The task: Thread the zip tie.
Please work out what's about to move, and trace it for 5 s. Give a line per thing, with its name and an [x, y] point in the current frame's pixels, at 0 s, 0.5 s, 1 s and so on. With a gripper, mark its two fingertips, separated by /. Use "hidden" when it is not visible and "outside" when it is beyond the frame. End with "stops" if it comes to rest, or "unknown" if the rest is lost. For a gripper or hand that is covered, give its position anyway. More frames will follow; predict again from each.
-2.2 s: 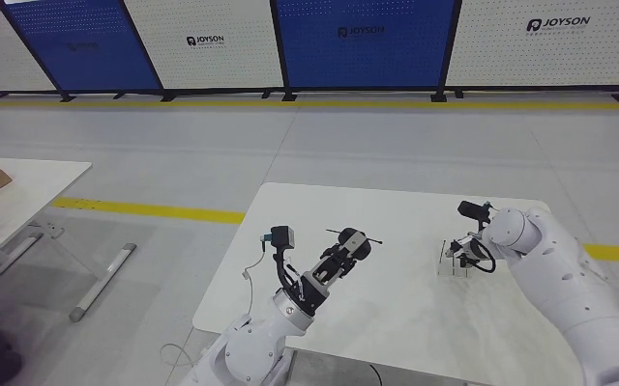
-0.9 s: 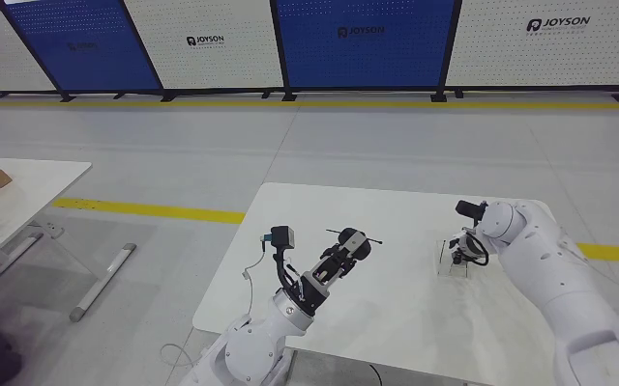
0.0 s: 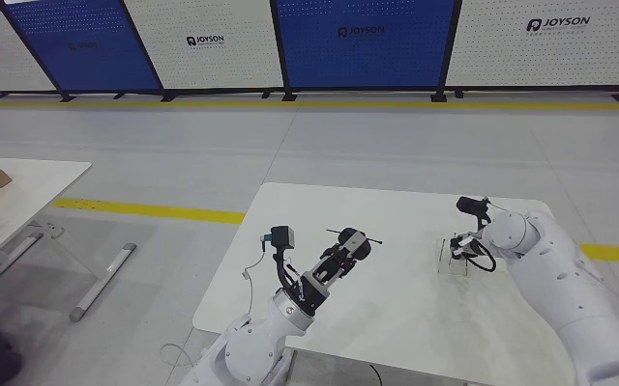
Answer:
black zip tie: [453, 250] [467, 256] [464, 249] [460, 242] [457, 235] [457, 234] [457, 233] stops
robot's right gripper: [450, 250]/[450, 250] [464, 254]/[464, 254] [458, 260]/[458, 260] [451, 231]/[451, 231] [451, 231]/[451, 231] [451, 231]/[451, 231] [451, 231]/[451, 231] [452, 222]/[452, 222] [452, 222]/[453, 222] [452, 222]/[453, 222] [453, 229]/[453, 229]

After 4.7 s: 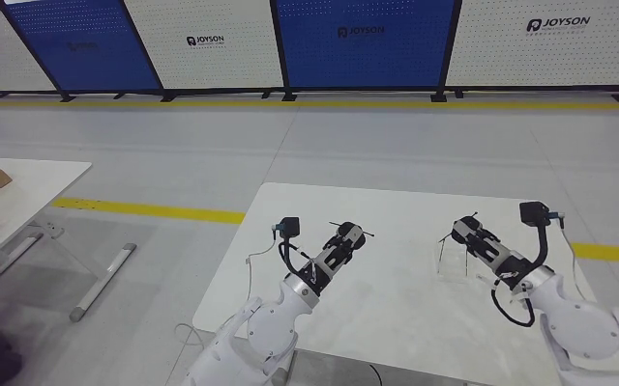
black zip tie: [352, 229] [352, 229] [352, 229] [352, 229] [351, 229] [359, 229] [368, 231] stops
black zip tie: [458, 227] [459, 231] [459, 236] [450, 239] [440, 236] [431, 234] [421, 234] [418, 234] stops
robot's left gripper: [361, 225]/[361, 225] [361, 225]/[361, 225] [361, 225]/[361, 225] [361, 225]/[361, 225] [361, 225]/[361, 225] [370, 223]/[370, 223] [376, 227]/[376, 227] stops
robot's right gripper: [452, 223]/[452, 223] [451, 233]/[451, 233] [451, 233]/[451, 233] [444, 232]/[444, 233] [438, 232]/[438, 232] [423, 228]/[423, 228] [423, 227]/[423, 228] [414, 227]/[414, 227] stops

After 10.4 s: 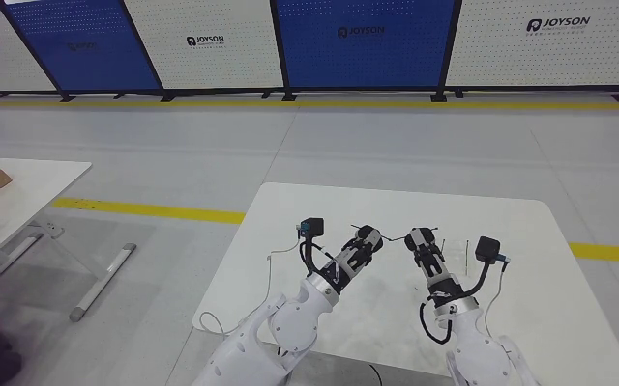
black zip tie: [414, 234] [414, 234] [416, 234] [412, 235] [410, 235] [408, 234] [408, 234] [409, 234] [406, 233] [404, 233] [401, 234]

